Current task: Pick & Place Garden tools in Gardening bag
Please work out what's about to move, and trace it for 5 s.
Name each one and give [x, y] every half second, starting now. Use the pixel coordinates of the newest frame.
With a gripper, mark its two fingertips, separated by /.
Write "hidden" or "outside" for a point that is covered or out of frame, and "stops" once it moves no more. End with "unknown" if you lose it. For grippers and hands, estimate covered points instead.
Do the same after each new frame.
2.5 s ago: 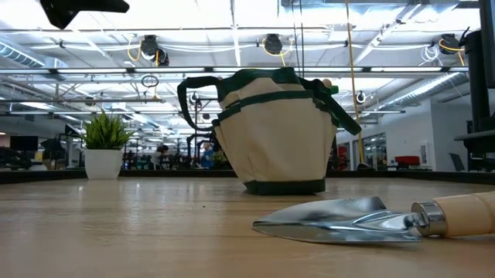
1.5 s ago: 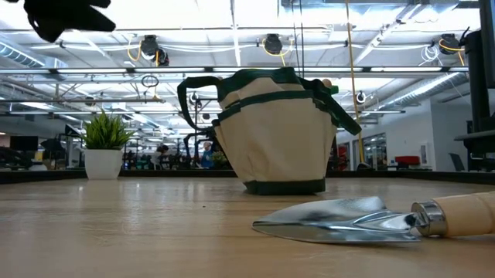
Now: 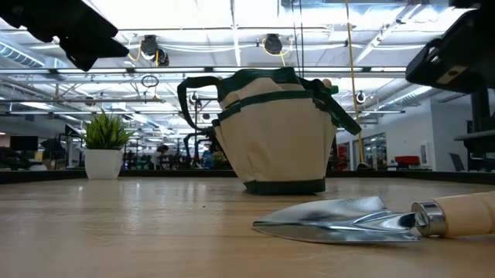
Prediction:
metal trowel with wooden handle: [394, 219] [397, 220] [399, 221] [401, 222] [376, 126] [362, 69] hidden [258, 2] [236, 2] hidden hidden
robot's left gripper: [129, 52]/[117, 32] [127, 53]/[115, 34] [127, 55]/[115, 35] [126, 55]/[116, 34] [127, 51]/[120, 23] outside outside outside outside outside [220, 3]/outside
robot's right gripper: outside outside outside outside outside [392, 77]/[381, 83] [296, 11]/[291, 13] [271, 34]/[267, 29] [245, 14]/[241, 7] [233, 4]/outside [230, 0]/outside

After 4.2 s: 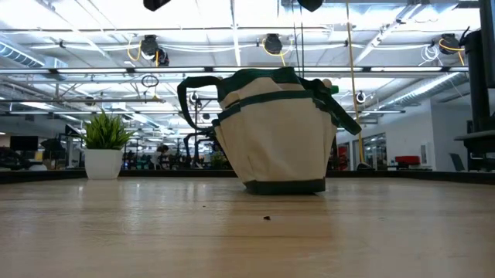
metal trowel with wooden handle: hidden hidden hidden [193, 0] [186, 2] [183, 8] [201, 16] [226, 12] [249, 29] [266, 49] [262, 61]
robot's left gripper: outside outside [227, 8]/outside [228, 16]/outside [229, 4]/outside [221, 14]/[223, 4] [224, 25]/[228, 17] outside [274, 11]/[278, 6] [279, 36]/[283, 32] [279, 44]/[282, 40]
robot's right gripper: [238, 7]/[234, 0] [231, 1]/outside [227, 2]/outside [229, 12]/[225, 4] [231, 15]/[224, 1] [249, 17]/[242, 2] [278, 26]/[275, 18] [308, 26]/[308, 26] [340, 18]/[340, 18] [353, 25]/[353, 25] [352, 25]/[352, 25]

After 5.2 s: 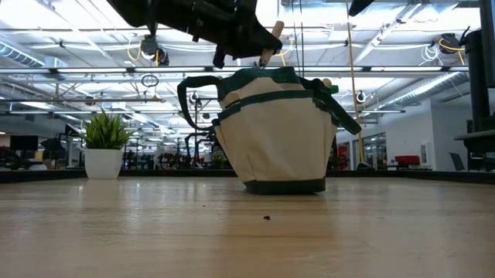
metal trowel with wooden handle: [260, 66] [257, 75] [265, 90] [271, 102] [275, 109] stops
robot's left gripper: [277, 48]/[280, 44] [271, 57]/[274, 53] [282, 78]/[285, 74] [282, 78]/[287, 71] [277, 43]/[282, 35] [286, 36]/[291, 30] [289, 43]/[293, 36] [304, 45]/[309, 39] [306, 67]/[310, 62] [306, 66]/[310, 61] [302, 72]/[306, 66]
robot's right gripper: [352, 26]/[352, 26] [350, 25]/[350, 25] [349, 25]/[349, 25] [349, 25]/[349, 25] [349, 25]/[349, 25] [349, 25]/[349, 25] [364, 25]/[364, 25] [394, 26]/[394, 26] [412, 22]/[412, 22] [413, 30]/[413, 30] [412, 30]/[412, 30]

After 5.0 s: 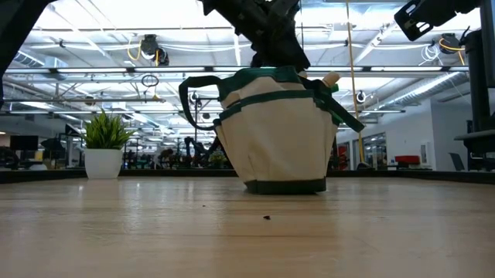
robot's left gripper: [302, 72]/[306, 66] [301, 73]/[306, 68] [305, 83]/[310, 78] [298, 72]/[303, 67] [267, 23]/[270, 15] [240, 13]/[243, 3] [185, 19]/[185, 8] [138, 37]/[137, 26] [117, 81]/[117, 72] [115, 73]/[113, 63] [105, 59]/[98, 47]
robot's right gripper: [412, 30]/[412, 30] [409, 31]/[409, 31] [409, 31]/[409, 31] [405, 34]/[405, 34] [404, 34]/[404, 34] [405, 35]/[405, 35] [403, 31]/[403, 31] [399, 25]/[399, 25] [399, 25]/[399, 25] [399, 20]/[399, 20] outside

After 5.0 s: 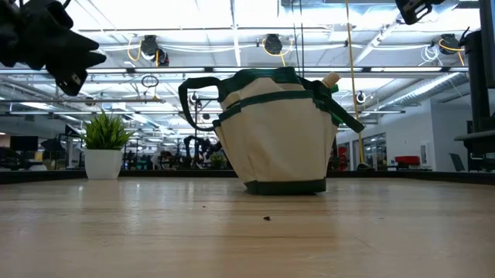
robot's left gripper: [105, 59]/[98, 47] [101, 62]/[91, 51] [100, 61]/[90, 51] [101, 64]/[90, 55] [100, 67]/[90, 59] [101, 80]/[92, 72] stops
robot's right gripper: outside [420, 22]/[420, 22] [431, 43]/[431, 43] [422, 58]/[422, 58] [417, 80]/[417, 80] [402, 88]/[402, 88] [399, 78]/[399, 78] stops

